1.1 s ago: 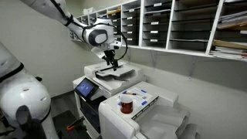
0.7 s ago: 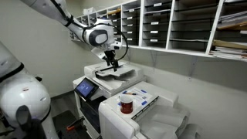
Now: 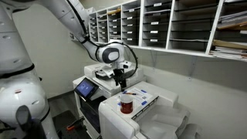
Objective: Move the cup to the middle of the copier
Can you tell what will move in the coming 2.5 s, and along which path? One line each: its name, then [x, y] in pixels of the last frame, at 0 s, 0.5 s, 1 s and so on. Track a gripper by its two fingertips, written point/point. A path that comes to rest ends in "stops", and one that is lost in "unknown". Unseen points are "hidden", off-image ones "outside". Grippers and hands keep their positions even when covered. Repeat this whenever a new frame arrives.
red and white mug: [126, 104] [126, 104] [126, 104] [128, 101] [131, 97] [133, 94]
gripper: [123, 91]/[117, 86] [127, 96]/[124, 90] [127, 99]/[124, 93] [127, 100]/[125, 96] [128, 97]/[128, 96] [132, 90]/[132, 90]

